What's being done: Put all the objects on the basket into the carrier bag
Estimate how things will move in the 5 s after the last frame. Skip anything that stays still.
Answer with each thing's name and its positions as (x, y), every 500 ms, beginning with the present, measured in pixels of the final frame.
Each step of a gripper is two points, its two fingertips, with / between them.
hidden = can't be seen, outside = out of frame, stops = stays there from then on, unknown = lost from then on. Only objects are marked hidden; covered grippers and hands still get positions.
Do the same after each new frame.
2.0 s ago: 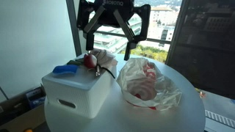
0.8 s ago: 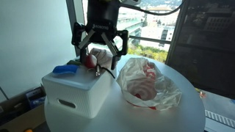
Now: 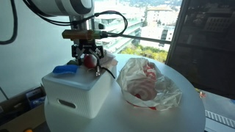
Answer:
red plush radish: (87, 61) (86, 62) (86, 62) (89, 55) (108, 39) (129, 41) (137, 64) (143, 78) (141, 80) (140, 82) (142, 91)
gripper: (98, 65)/(82, 65) (101, 63)/(85, 64) (95, 64)/(87, 65) (90, 60)/(88, 60) (109, 32)/(107, 31) (143, 47)/(139, 46) (144, 82)/(140, 81) (148, 73)/(145, 73) (145, 82)/(142, 82) (149, 71)/(137, 72) (136, 58)/(119, 59)

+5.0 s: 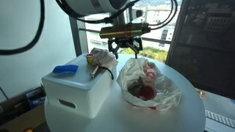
silver flashlight with strap: (95, 72) (95, 72) (95, 72) (94, 71) (94, 71) (98, 66) (115, 65) (132, 72) (137, 81) (139, 86) (139, 89)
gripper: (136, 58)/(119, 59) (98, 63)/(79, 61) (92, 73)/(73, 72) (99, 75)/(82, 77) (96, 75)/(88, 76) (99, 71)/(94, 72) (118, 66)/(112, 67) (139, 74)/(131, 75) (141, 85)/(135, 85) (150, 84)/(142, 85) (142, 72)/(127, 76)

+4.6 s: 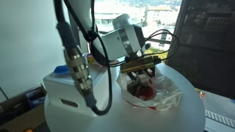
gripper: (151, 83)/(141, 85) (137, 68)/(122, 72) (110, 50)/(94, 54) (109, 59)/(94, 63) (107, 63)/(96, 67) (104, 62)/(101, 63) (108, 44)/(107, 45) (127, 9)/(125, 10) (126, 18)/(117, 21) (118, 51)/(103, 53) (115, 60)/(102, 61)

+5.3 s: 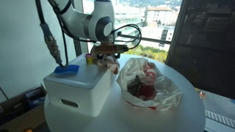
pale pink cloth: (107, 62) (105, 57) (126, 44) (149, 30) (175, 40) (167, 54) (161, 45) (152, 54) (147, 67) (143, 76) (140, 82)
gripper: (115, 62)/(104, 63) (110, 58)/(107, 58) (125, 28)/(122, 29) outside outside (175, 18)/(171, 21) (168, 7)/(165, 10) (159, 23)/(156, 25) (152, 44)/(149, 46) (150, 61)/(147, 62) (142, 72)/(140, 73)

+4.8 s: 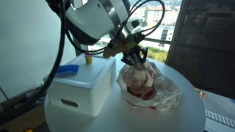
pale pink cloth: (140, 81) (139, 83) (138, 85) (138, 87) (139, 88) stops
yellow tub with pink lid: (89, 59) (89, 59) (89, 59) (89, 59) (89, 59) (89, 59) (89, 59) (89, 59) (93, 55) (110, 54) (134, 62)
gripper: (144, 69)/(141, 70) (142, 74)/(140, 74) (140, 85)/(138, 85) (146, 71)/(137, 72) (128, 49)/(112, 53) (91, 50)/(76, 50) (92, 52)/(78, 52) (93, 60)/(80, 61) (95, 61)/(88, 62) (116, 47)/(109, 49) (140, 66)/(132, 67)

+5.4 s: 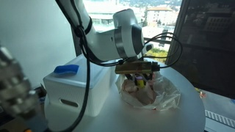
yellow tub with pink lid: (140, 81) (141, 83) (126, 91) (123, 95) stops
blue sponge: (67, 69) (67, 69) (67, 69) (67, 69) (67, 69) (67, 69) (67, 70) (67, 70) (68, 71) (78, 62) (88, 50)
gripper: (145, 84)/(137, 84) (155, 63)/(138, 67) (116, 45)/(99, 48) (73, 52)/(53, 51) (69, 65)/(48, 65) (73, 62)/(59, 59) (75, 63)/(66, 59) (68, 70)/(66, 65) (62, 77)/(67, 70) (68, 74)/(71, 69) (94, 60)/(94, 59)

